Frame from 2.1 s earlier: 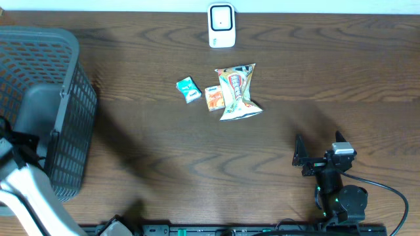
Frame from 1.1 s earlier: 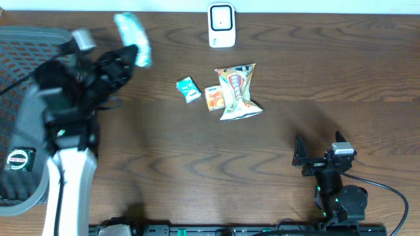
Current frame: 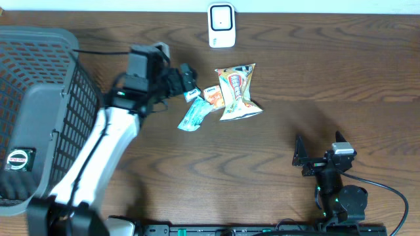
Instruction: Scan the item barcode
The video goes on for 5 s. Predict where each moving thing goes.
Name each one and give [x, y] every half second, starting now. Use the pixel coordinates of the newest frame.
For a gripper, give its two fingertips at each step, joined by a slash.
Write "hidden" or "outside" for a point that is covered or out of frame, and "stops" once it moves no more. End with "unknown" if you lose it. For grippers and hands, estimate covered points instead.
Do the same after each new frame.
robot's left gripper: [164, 81]/[193, 73] [106, 60]/[147, 56] outside/[22, 69] outside outside/[1, 133] [3, 171]/[15, 141] [10, 173]/[20, 143] [8, 175]/[16, 145] [12, 175]/[21, 146] [14, 173]/[22, 147] [17, 168]/[24, 148]

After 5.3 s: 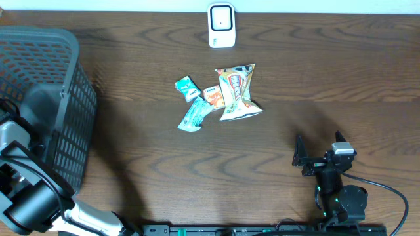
dark green box with round label: hidden hidden hidden [88, 44] [175, 69] [174, 97] [173, 100] stops
robot's left gripper: [18, 167]/[25, 150] [11, 150]/[17, 130] outside [105, 47]/[114, 33] [169, 75]/[185, 68] [160, 90]/[180, 85] [153, 88]/[182, 80] [140, 114]/[172, 106] [140, 118]/[173, 110] stops

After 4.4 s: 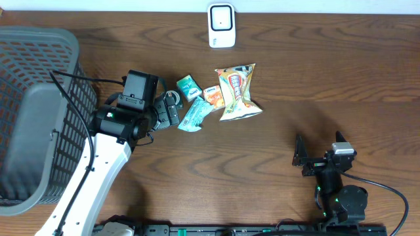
robot's right gripper: [298, 135]/[333, 132] [301, 132]/[337, 129] [307, 139]/[350, 125] [335, 118]/[393, 98] [253, 81]/[266, 47] [229, 75]/[242, 41] [234, 33]/[264, 15] [233, 61]/[240, 57] [233, 77]/[233, 77] [246, 91]/[246, 91] [253, 88]/[253, 88]

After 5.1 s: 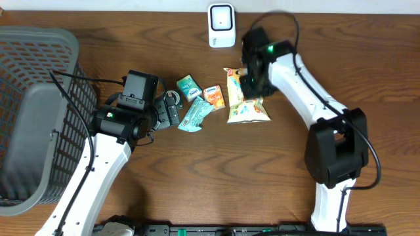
yellow snack bag: [245, 95] [247, 98] [247, 98] [247, 98] [247, 99] [250, 98] [256, 97] [259, 96] [260, 95] [248, 91] [249, 94]
robot's right gripper: [252, 96]/[252, 96] [254, 112]/[254, 112] [247, 75]/[247, 75] [250, 96]/[250, 96] [237, 76]/[252, 74] [227, 98]/[248, 93] [244, 98]/[258, 95] [240, 92]/[260, 86] [247, 96]/[258, 93] [253, 91]/[253, 91] [242, 88]/[243, 88]

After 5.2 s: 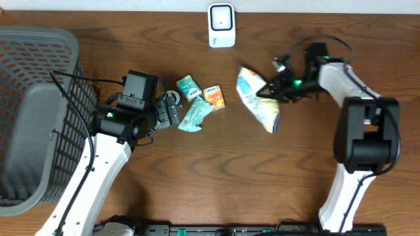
yellow snack bag: [259, 99] [279, 98] [279, 98] [276, 90] [259, 54] [240, 40] [245, 51] [272, 68] [296, 73] [285, 85] [275, 88]
robot's right gripper: [258, 94]/[260, 96] [294, 73]/[304, 81] [273, 90]/[299, 93] [279, 99]/[281, 99] [258, 52]/[258, 52] [245, 46]/[245, 46] [238, 51]/[238, 51] [277, 70]/[277, 70] [298, 82]/[298, 82] [259, 96]/[275, 91] [258, 72]/[287, 66]

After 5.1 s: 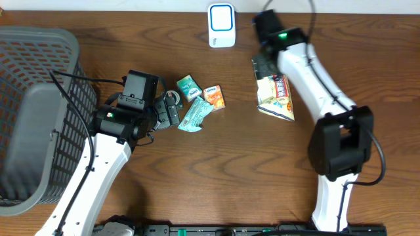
yellow snack bag: [273, 89] [272, 89] [257, 67] [221, 17] [217, 13] [271, 29] [325, 45] [371, 57] [384, 55] [397, 54] [404, 52]
robot's right gripper: [265, 72]/[294, 67] [270, 92]/[281, 91] [257, 64]/[257, 64] [223, 0]/[223, 0] [224, 6]/[224, 6] [231, 6]/[231, 6] outside [375, 44]/[411, 47] [308, 37]/[328, 42] [233, 74]/[256, 72] [216, 88]/[235, 84]

